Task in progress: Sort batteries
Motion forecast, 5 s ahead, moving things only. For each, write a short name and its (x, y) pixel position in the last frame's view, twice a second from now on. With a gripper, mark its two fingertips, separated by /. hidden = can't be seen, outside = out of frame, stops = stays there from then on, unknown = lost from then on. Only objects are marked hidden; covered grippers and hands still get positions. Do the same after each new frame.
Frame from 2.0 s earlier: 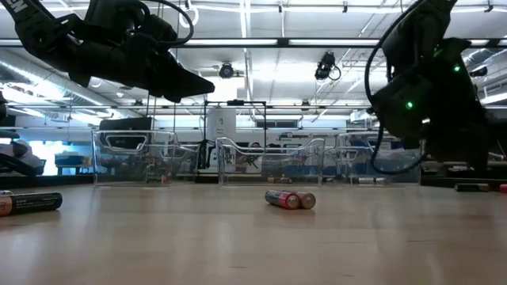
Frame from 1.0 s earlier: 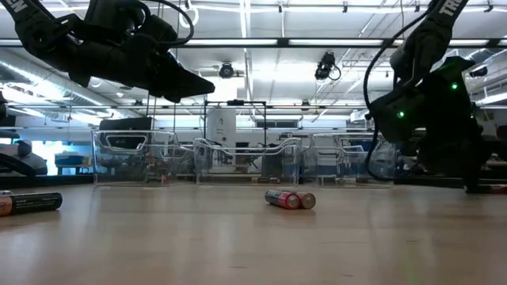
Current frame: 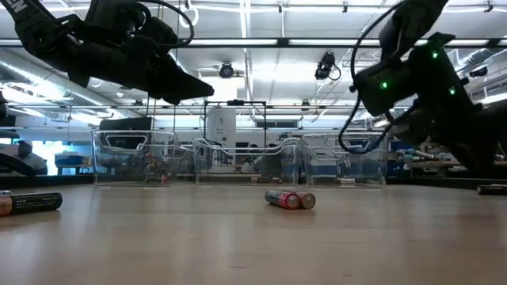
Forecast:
black and copper battery: (496, 190) (497, 190) (499, 190) (448, 172) (384, 149) (314, 118) (237, 65) (228, 59) (226, 55) (230, 56) (235, 79)
robot's left gripper: (214, 92)/(213, 90) (214, 92)/(213, 90) (214, 92)/(213, 90) (214, 92)/(213, 90) (214, 92)/(213, 91) (215, 86)/(214, 85) (216, 76)/(214, 72) (226, 60)/(221, 47) (239, 58)/(236, 48) (242, 60)/(241, 57) (230, 76)/(231, 74)
robot's right gripper: (494, 174)/(480, 172) (492, 189)/(478, 186) (498, 195)/(491, 194) (499, 188)/(492, 188) (453, 159)/(447, 160) (295, 106)/(294, 107) (234, 48)/(234, 50) (226, 39)/(226, 41) (224, 36)/(224, 38) (229, 38)/(229, 41) (298, 29)/(299, 32)

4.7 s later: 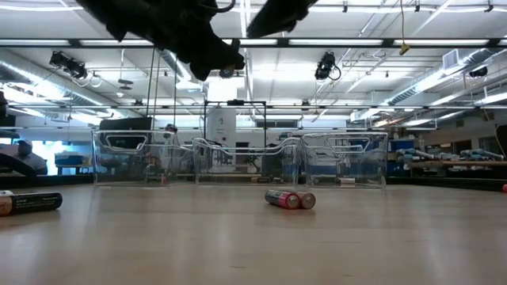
black and copper battery: (232, 57) (237, 93) (241, 127) (238, 153) (234, 165) (233, 166) (233, 168) (232, 175) (230, 180) stops
robot's left gripper: (243, 66)/(243, 63) (226, 88)/(227, 87) (242, 139)/(243, 139) (236, 158)/(238, 158) (233, 169)/(234, 169) (232, 170)/(234, 169) (231, 170)/(234, 170) (232, 167)/(232, 167) (264, 108)/(264, 108) (284, 91)/(285, 91) (255, 84)/(255, 84)
robot's right gripper: (249, 32)/(249, 37) (322, 38)/(322, 40) (344, 74)/(344, 74) (344, 72)/(344, 73) (343, 72)/(343, 72) (343, 72)/(343, 73) (343, 72)/(343, 73) (344, 73)/(344, 73) (343, 74)/(342, 74) (338, 97)/(338, 97) (342, 105)/(342, 105)

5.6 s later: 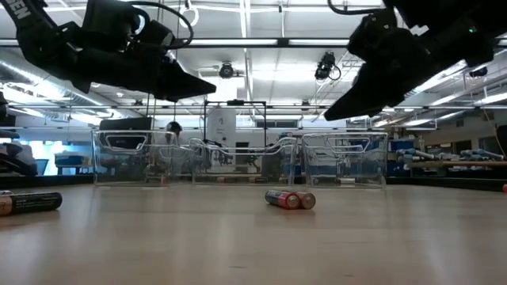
red and grey battery: (282, 199) (282, 199) (282, 199) (282, 199) (282, 199) (282, 199) (282, 199) (282, 199) (276, 191) (256, 139) (250, 56)
robot's left gripper: (216, 89)/(216, 88) (216, 85)/(216, 85) (215, 83)/(214, 83) (209, 96)/(209, 96) (209, 96)/(209, 96) (209, 96)/(209, 96) (209, 96)/(209, 96) (209, 96)/(209, 96) (209, 96)/(209, 96) (215, 78)/(215, 77) (218, 60)/(215, 51)
robot's right gripper: (325, 117)/(325, 118) (293, 122)/(293, 125) (287, 159)/(286, 160) (280, 174)/(265, 167) (290, 187)/(265, 175) (290, 186)/(266, 178) (291, 196)/(267, 186) (293, 205)/(271, 195) (285, 204)/(270, 196) (261, 138)/(252, 129) (253, 61)/(252, 48)

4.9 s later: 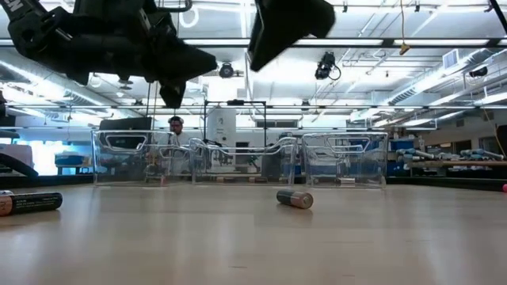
red and grey battery: (253, 59) (241, 40) (234, 38) (228, 35) (222, 34) (221, 38) (220, 43) (188, 71) (158, 121) (154, 161) (151, 168)
black and copper battery: (295, 199) (292, 199) (289, 199) (286, 199) stops
robot's left gripper: (217, 65)/(216, 60) (224, 43)/(216, 16) (226, 45)/(220, 16) (236, 40)/(230, 12) (240, 30)/(237, 15) (240, 28)/(237, 17) (236, 39)/(234, 33) (198, 81)/(198, 78) (162, 128)/(164, 127) (157, 166)/(159, 166) (154, 174)/(156, 175)
robot's right gripper: (257, 70)/(255, 57) (243, 47)/(245, 33) (230, 39)/(233, 25) (225, 37)/(228, 23) (225, 37)/(228, 23) (225, 38)/(228, 22) (250, 45)/(250, 24) (305, 81)/(305, 80) (324, 125)/(324, 125) (332, 122)/(332, 122) (333, 121)/(333, 121)

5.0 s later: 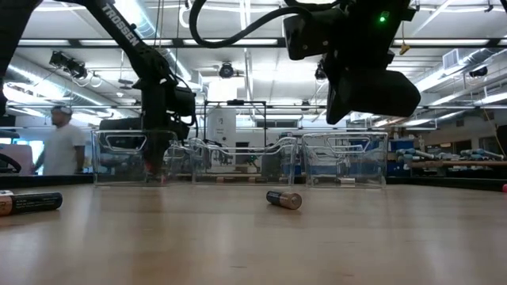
red and grey battery: (151, 168) (151, 169) (151, 179) (146, 180) stops
robot's left gripper: (154, 174)/(156, 175) (152, 174)/(155, 175) (152, 168)/(156, 168) (170, 117)/(174, 117) (188, 59)/(189, 57) (180, 44)/(179, 43) (180, 41)/(179, 39) (180, 40)/(179, 38) (179, 46)/(178, 44) stops
robot's right gripper: (333, 121)/(333, 121) (334, 121)/(334, 121) (335, 121)/(335, 120) (336, 107)/(336, 107) (414, 130)/(414, 129) (462, 148)/(462, 148) (494, 160)/(494, 160) (485, 152)/(485, 152) outside outside outside

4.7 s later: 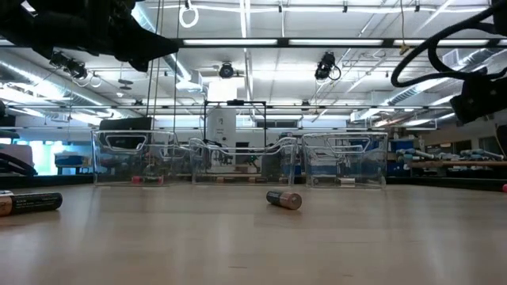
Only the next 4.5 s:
black battery: hidden hidden hidden (356, 88) (261, 7) (254, 1) hidden hidden (246, 71) (241, 102)
robot's left gripper: (179, 48)/(178, 46) (179, 48)/(178, 46) (179, 48)/(178, 45) (202, 36)/(199, 33) (223, 49)/(215, 39) (256, 18)/outside (265, 0)/outside outside (254, 64)/(254, 61) (234, 107)/(235, 106)
robot's right gripper: outside outside outside (347, 87)/(348, 89) outside/(256, 2) outside outside outside outside/(303, 4) (320, 56)/(320, 56)

